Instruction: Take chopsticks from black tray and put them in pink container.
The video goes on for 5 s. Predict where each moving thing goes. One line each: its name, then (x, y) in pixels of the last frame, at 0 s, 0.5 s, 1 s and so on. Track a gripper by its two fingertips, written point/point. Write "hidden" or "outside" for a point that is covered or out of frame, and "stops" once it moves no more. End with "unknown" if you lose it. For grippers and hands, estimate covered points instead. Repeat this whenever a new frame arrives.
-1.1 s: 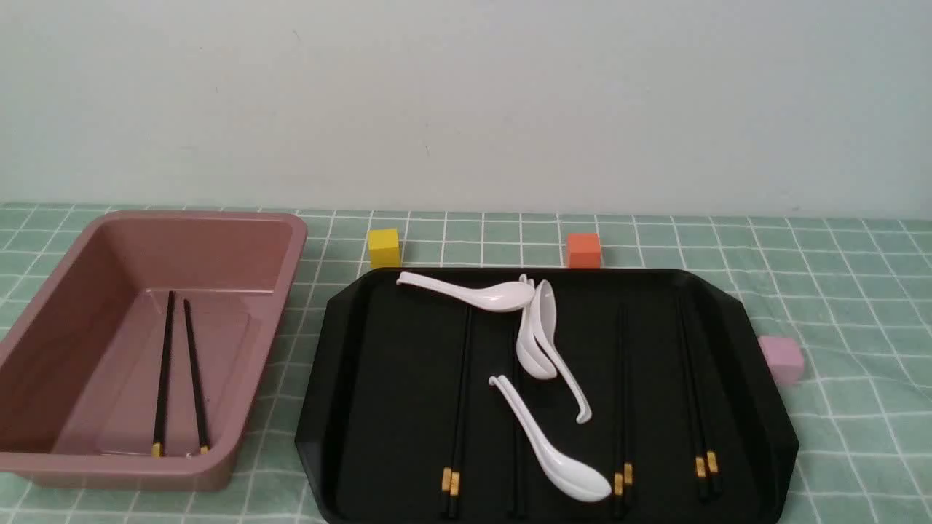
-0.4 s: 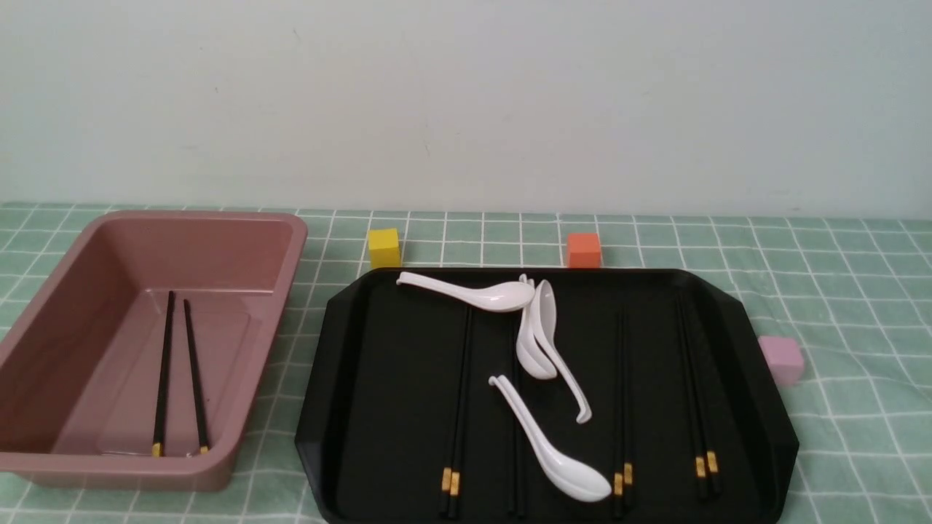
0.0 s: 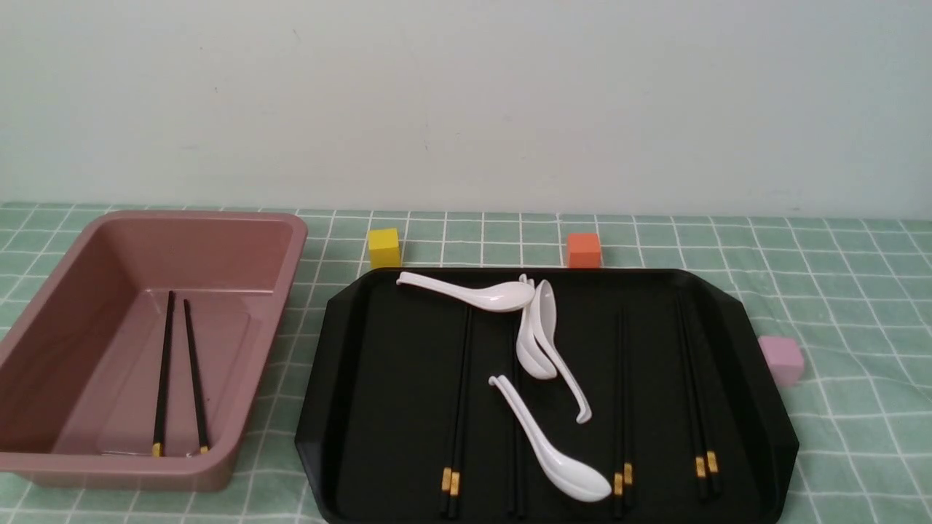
pair of black chopsticks with gold bands: (460, 408) (460, 408) (460, 408) (460, 408) (460, 408) (460, 408) (458, 409) (456, 410) (409, 372) (274, 277) (141, 316)
robot's left gripper: outside outside outside (102, 470)/(102, 470) (191, 419)/(194, 417) (379, 443)/(438, 435) (430, 442)/(483, 443) (439, 447)/(481, 450) (427, 444)/(442, 446) (219, 277)/(237, 276) (107, 342)/(125, 339)

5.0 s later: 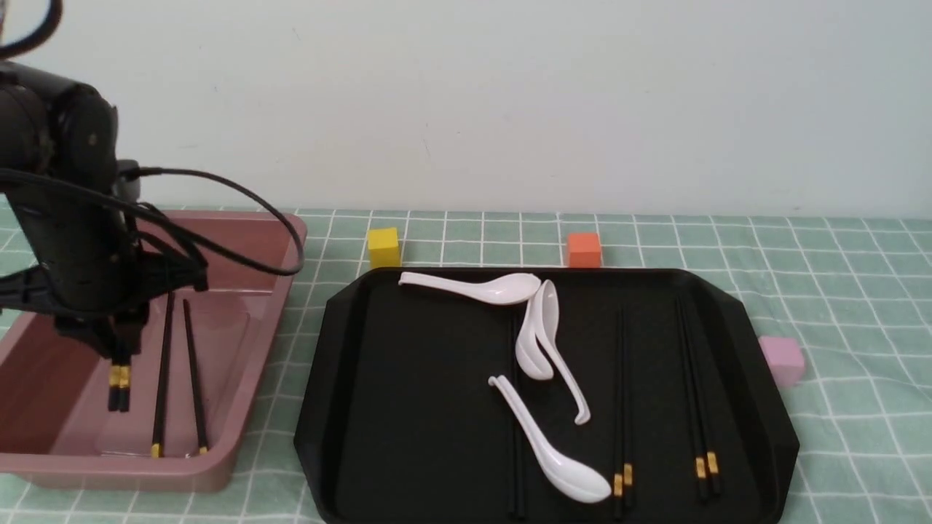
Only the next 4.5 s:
pair of black chopsticks with gold bands: (133, 319) (181, 376) (195, 373) stops
robot's left gripper: (112, 345)/(129, 342) (123, 353)/(154, 348) (172, 447)/(172, 447) (109, 507)/(109, 507) (103, 513)/(103, 513) outside outside outside stops

